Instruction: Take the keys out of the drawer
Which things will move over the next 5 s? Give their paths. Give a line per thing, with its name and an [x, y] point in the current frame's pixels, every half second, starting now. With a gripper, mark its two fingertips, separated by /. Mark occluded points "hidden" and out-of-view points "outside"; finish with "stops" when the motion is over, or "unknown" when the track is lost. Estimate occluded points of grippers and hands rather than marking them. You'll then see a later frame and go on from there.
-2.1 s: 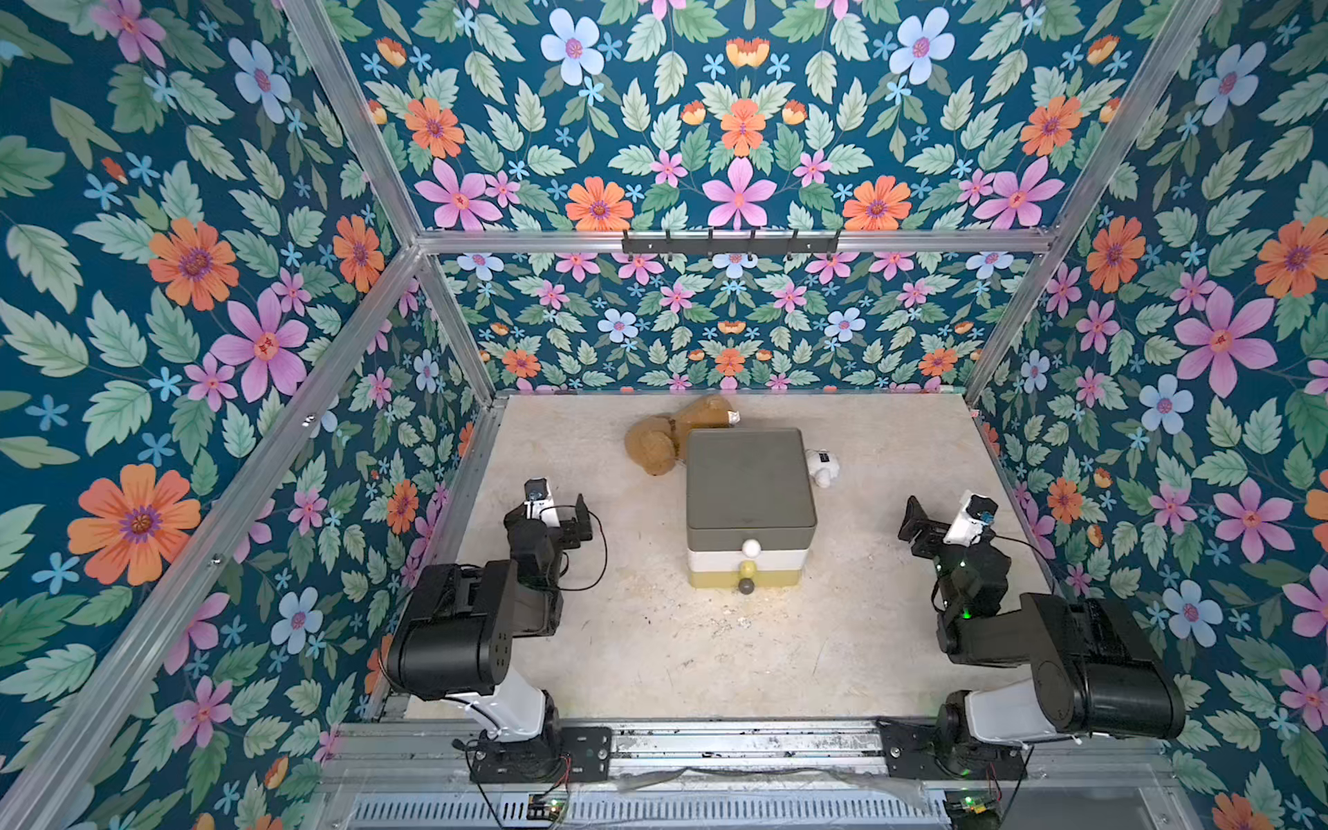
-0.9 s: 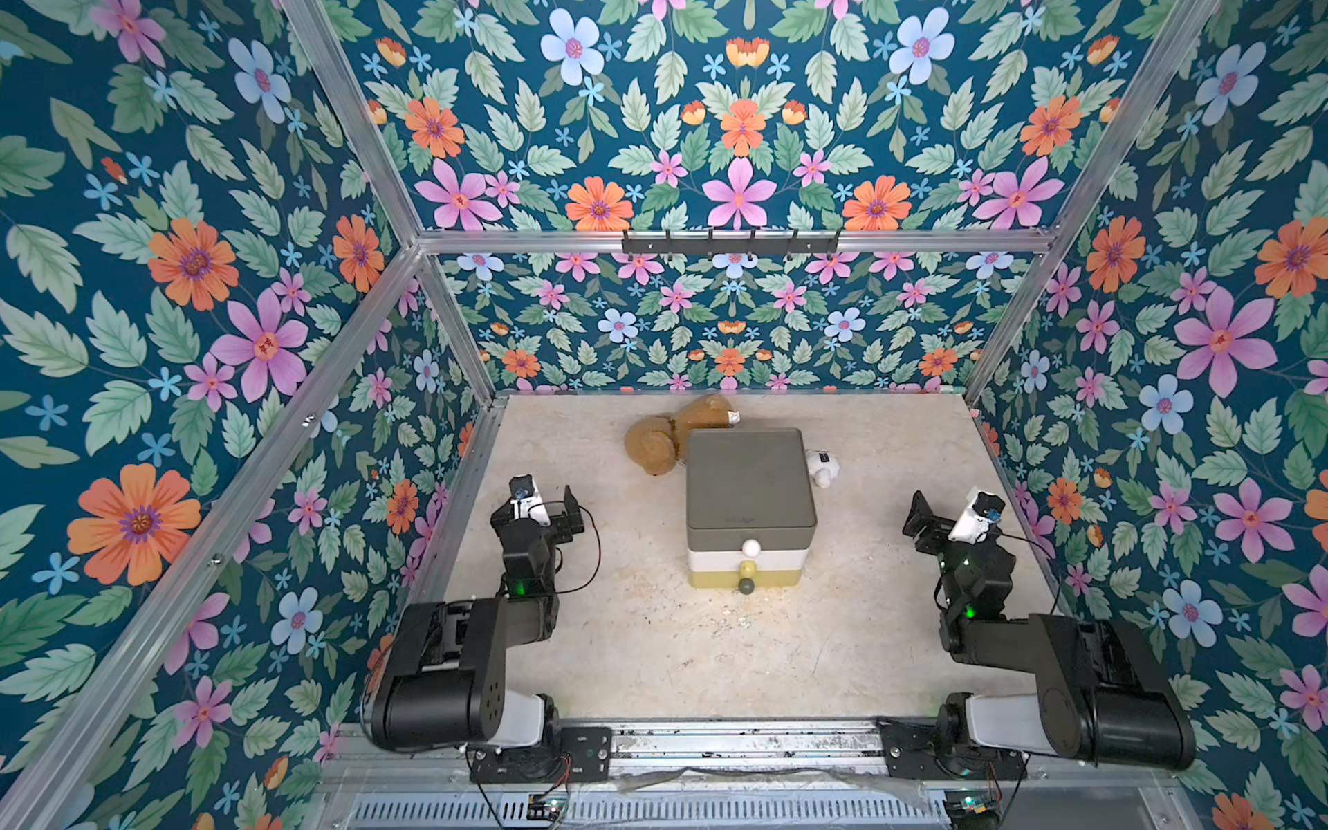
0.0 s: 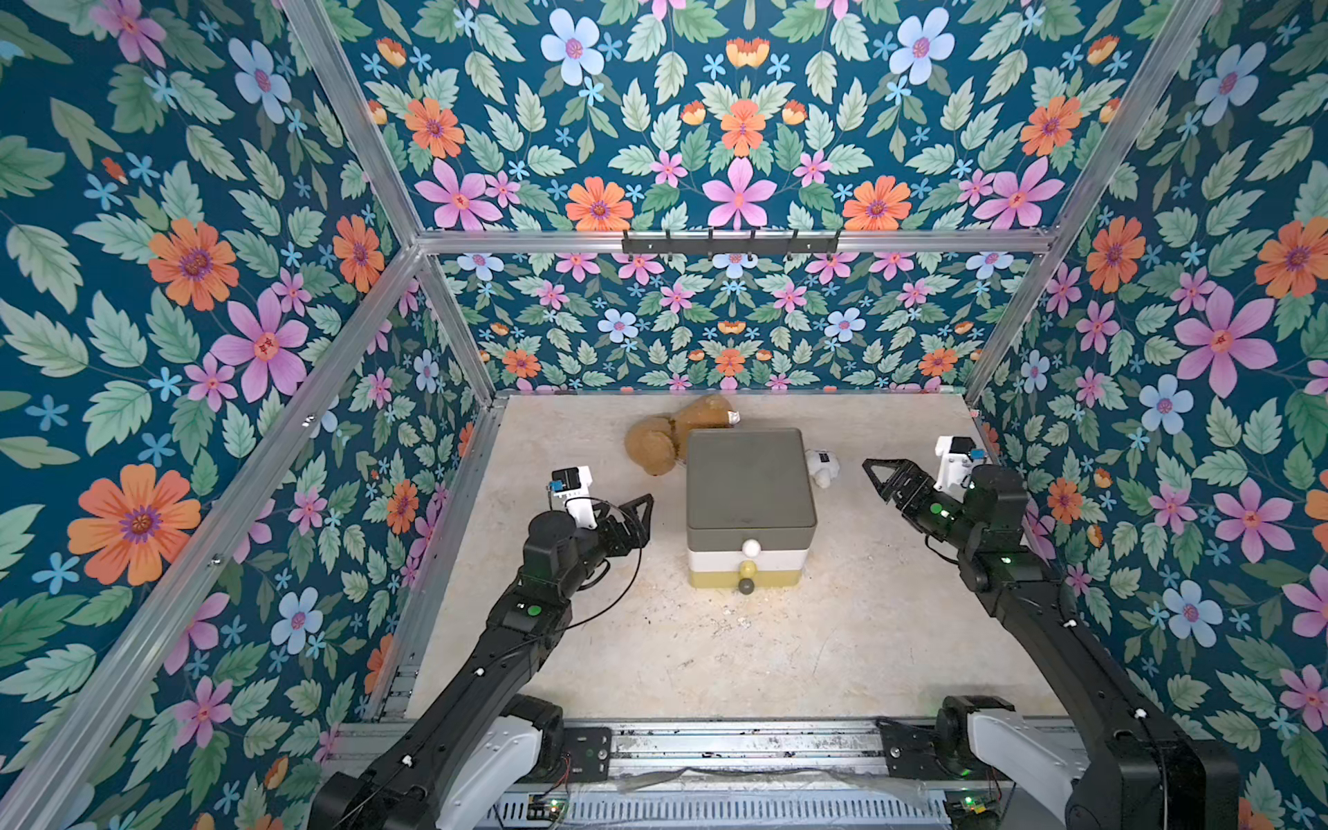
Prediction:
grey drawer with white knob: [751, 510] [751, 510] [751, 510] [751, 510] [751, 510] [753, 508] [761, 498] [768, 489] stops
left gripper: [614, 504]/[652, 494] [632, 514]/[663, 506] [649, 520]/[675, 514] [657, 516]/[680, 510] [664, 515]/[685, 509] [666, 518]/[686, 511] [664, 521]/[685, 515] [665, 523]/[686, 517] [669, 520]/[690, 514] [672, 508]/[693, 502] [672, 519]/[693, 514]
right gripper: [863, 461]/[901, 494] [836, 492]/[858, 524] [802, 501]/[818, 536] [798, 499]/[813, 535] [791, 510]/[812, 548] [781, 505]/[804, 544] [773, 490]/[798, 528] [771, 481]/[796, 514] [786, 482]/[809, 515] [824, 494]/[849, 527] [813, 518]/[828, 550]

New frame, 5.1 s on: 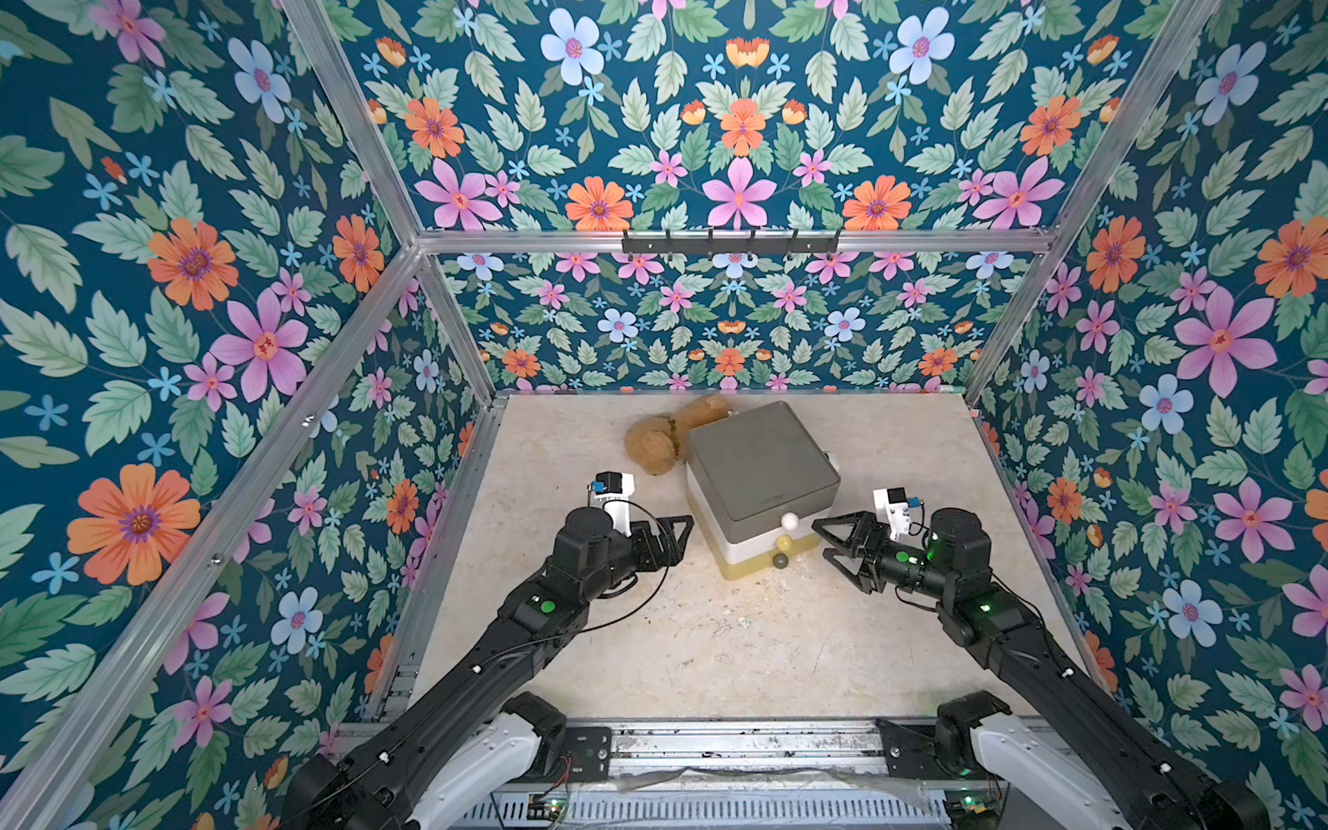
grey drawer with white knob: [770, 488] [770, 488] [770, 488] [770, 488] [770, 488] [774, 495] [778, 501] [785, 512] [793, 525] [798, 537] [804, 545]
key with green tag: hidden hidden hidden hidden hidden hidden [780, 513] [785, 519] [793, 529] [800, 539] [806, 549]
left gripper: [672, 521]/[693, 517] [672, 523]/[693, 519] [672, 523]/[693, 519] [672, 523]/[693, 519] [672, 523]/[691, 519] [674, 518]/[694, 514] [676, 513]/[698, 508] [679, 508]/[702, 504] [683, 504]/[705, 500] [693, 499]/[713, 495] [703, 496]/[722, 492]
right gripper: [811, 523]/[824, 554] [795, 521]/[803, 544] [789, 515]/[795, 533] [784, 513]/[791, 529] [784, 513]/[791, 529] [790, 522]/[797, 537] [796, 532]/[803, 545] [804, 543]/[811, 556] [813, 556]/[820, 569] [821, 569]/[828, 581] [829, 580]/[835, 593]

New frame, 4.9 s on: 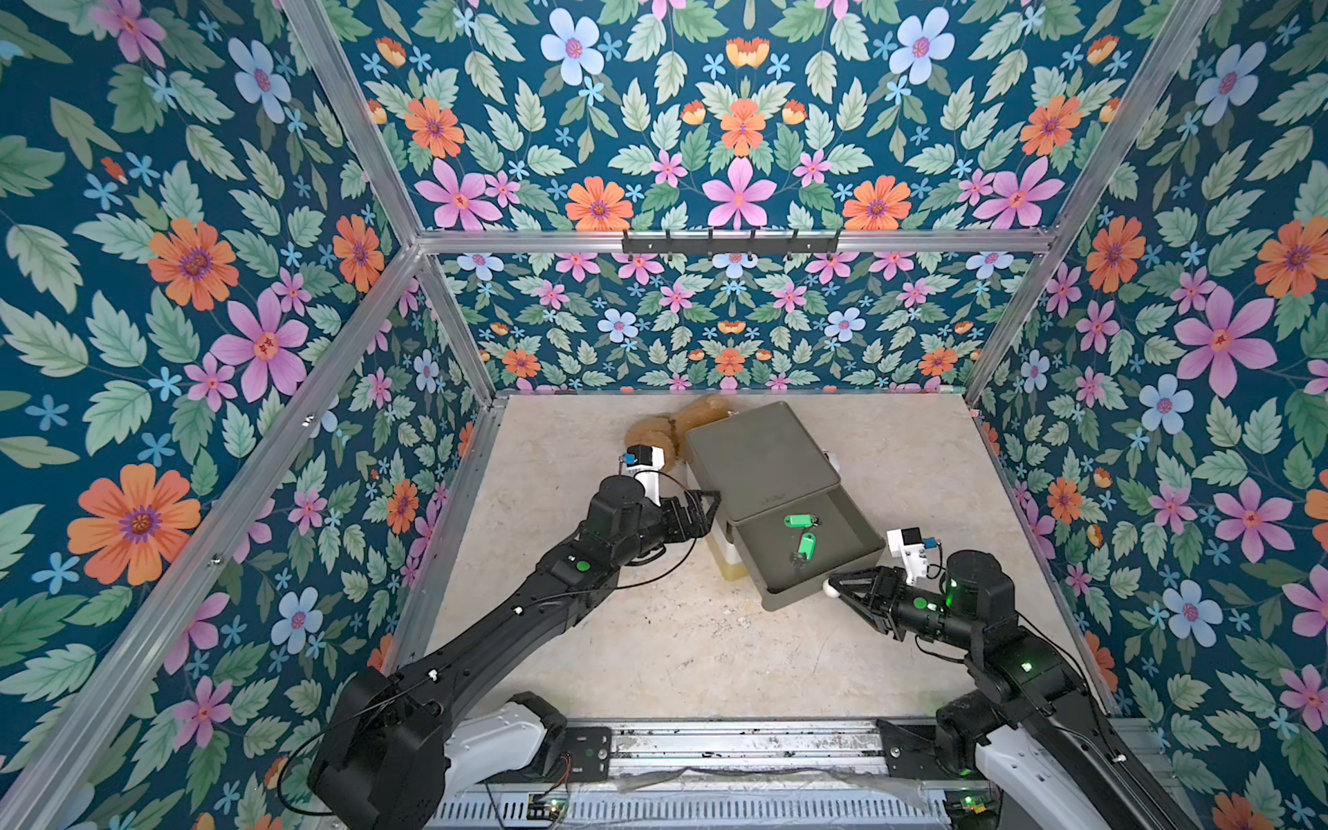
right gripper: [828, 579]/[834, 591] [833, 586]/[839, 598] [834, 589]/[840, 602] [837, 588]/[844, 602] [847, 574]/[856, 592] [833, 537]/[843, 547] [802, 542]/[810, 555] [795, 545]/[804, 558] [788, 542]/[800, 557] [795, 536]/[805, 549] [800, 530]/[809, 543]

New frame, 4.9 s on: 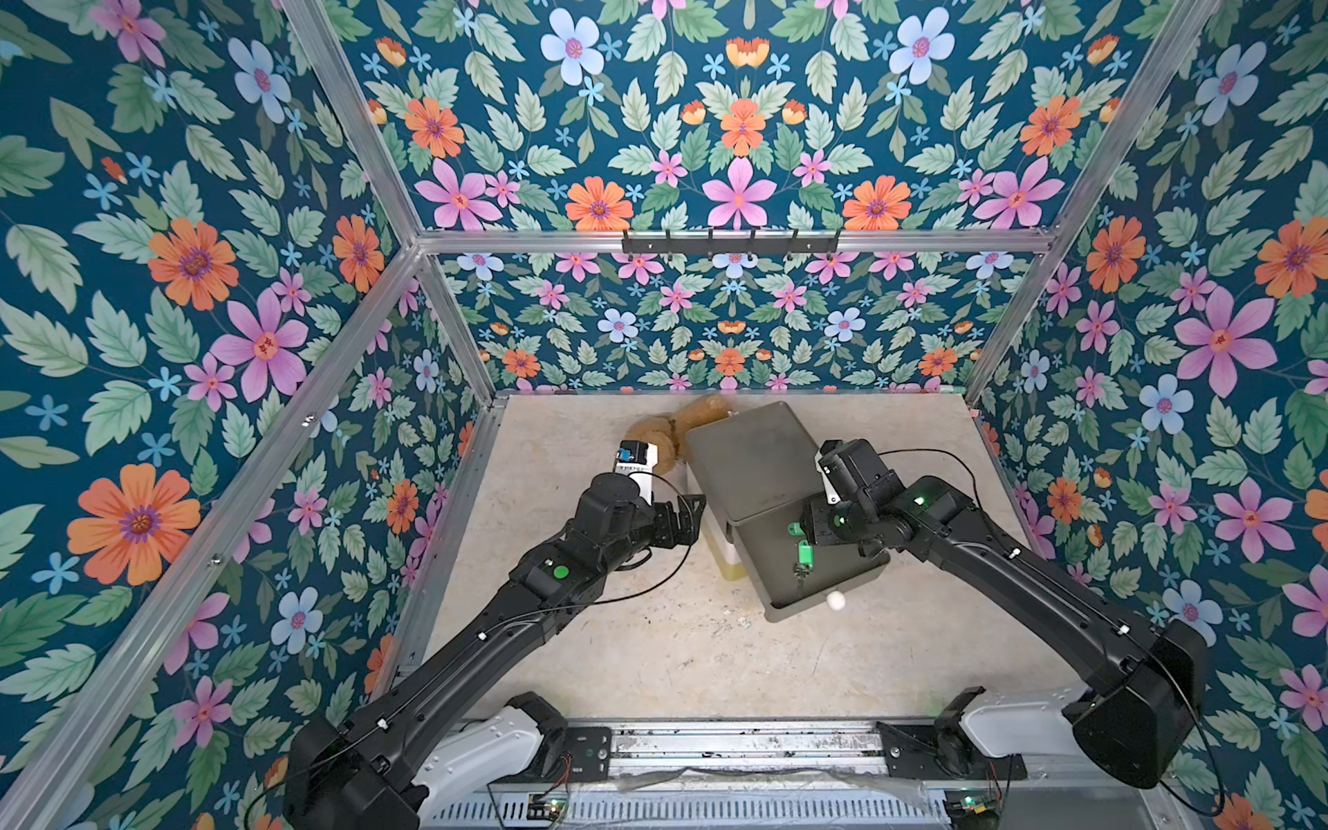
right gripper: [801, 531]/[809, 544] [797, 527]/[806, 540] [792, 523]/[802, 537] [794, 525]/[803, 539] [795, 528]/[806, 542] [805, 530]/[816, 544] [808, 539]/[820, 556] [810, 536]/[820, 552] [813, 529]/[821, 542] [823, 519]/[828, 530] [830, 520]/[837, 532]

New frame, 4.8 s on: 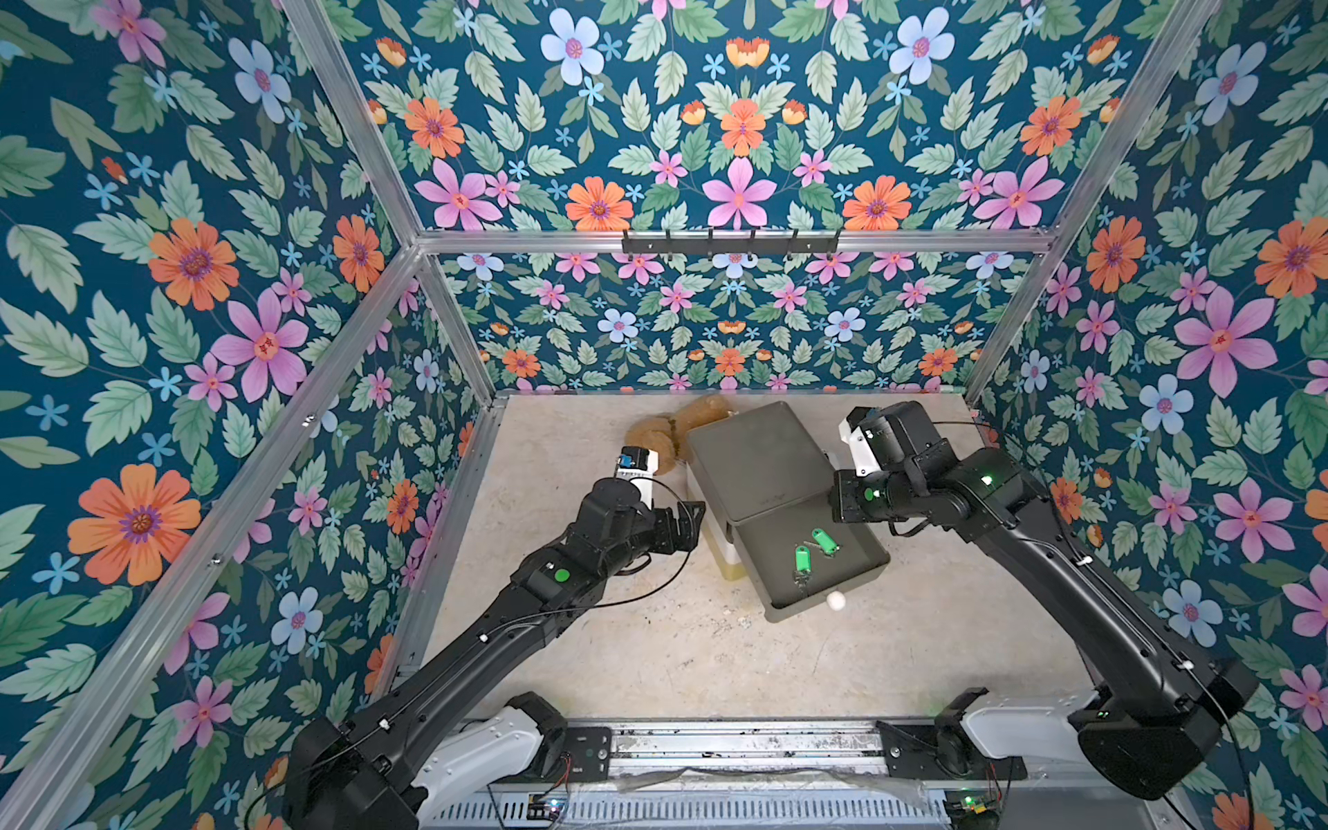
right gripper: [834, 510]/[838, 523] [824, 533]/[834, 546] [821, 532]/[831, 543] [818, 531]/[829, 540] [816, 529]/[826, 537] [816, 535]/[826, 544] [816, 542]/[826, 550] [814, 545]/[824, 553] [813, 548]/[821, 557] [808, 547]/[818, 555] [804, 533]/[812, 541]

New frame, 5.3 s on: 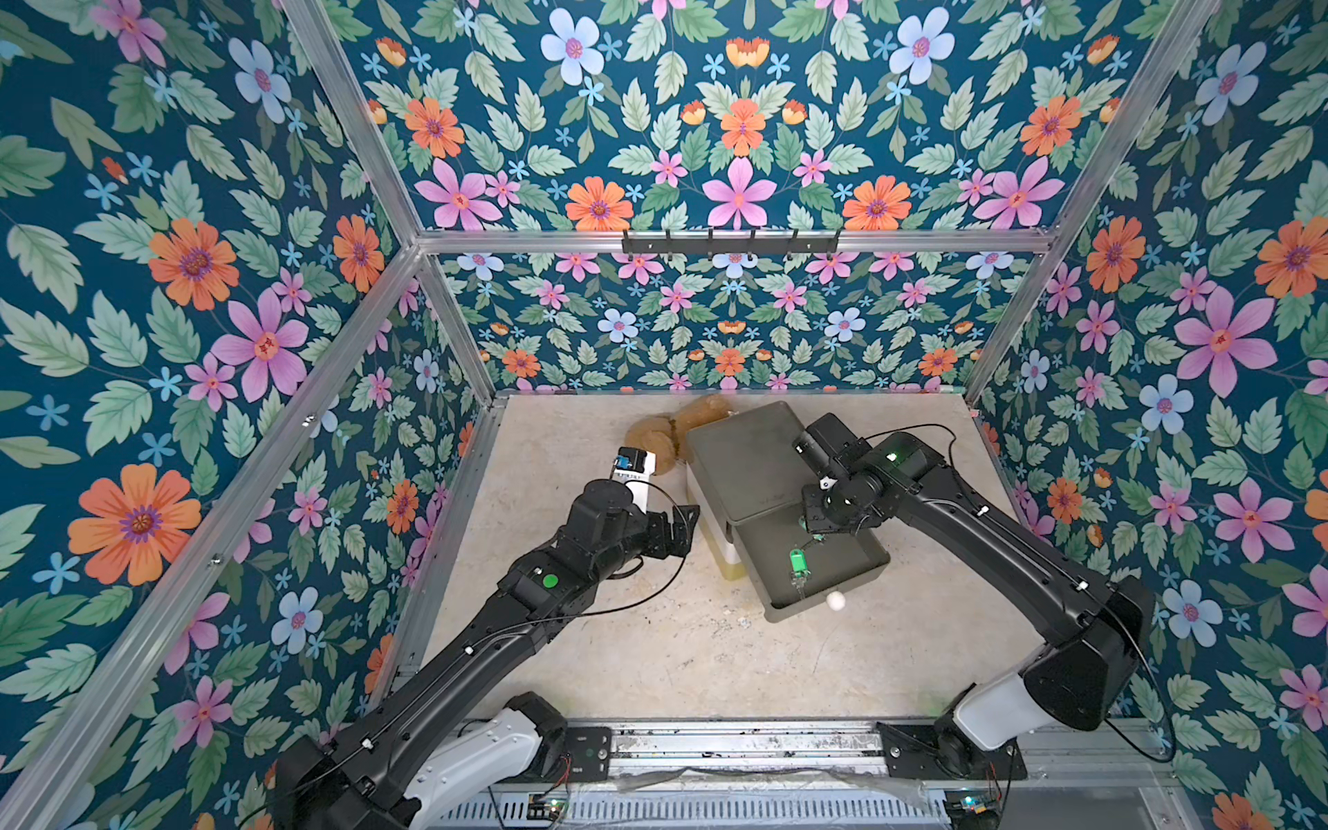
key with green tag: [820, 535] [820, 535] [816, 535] [807, 531] [816, 513] [841, 485] [893, 471] [896, 491] [900, 511] [883, 528] [882, 531]
left gripper: [685, 508]/[699, 506] [685, 508]/[699, 506] [685, 508]/[699, 506] [689, 506]/[703, 504] [693, 498]/[710, 494] [696, 482]/[720, 480] [701, 497]/[727, 495] [700, 510]/[723, 509] [699, 524]/[719, 524] [699, 533]/[718, 533] [695, 535]/[714, 533]
right gripper: [807, 527]/[816, 533] [807, 535]/[816, 542] [805, 531]/[813, 539] [807, 527]/[813, 533] [820, 511]/[822, 517] [851, 483]/[853, 490] [902, 468]/[905, 476] [901, 483]/[905, 492] [899, 499]/[905, 507] [879, 519]/[887, 528] [876, 525]/[892, 539]

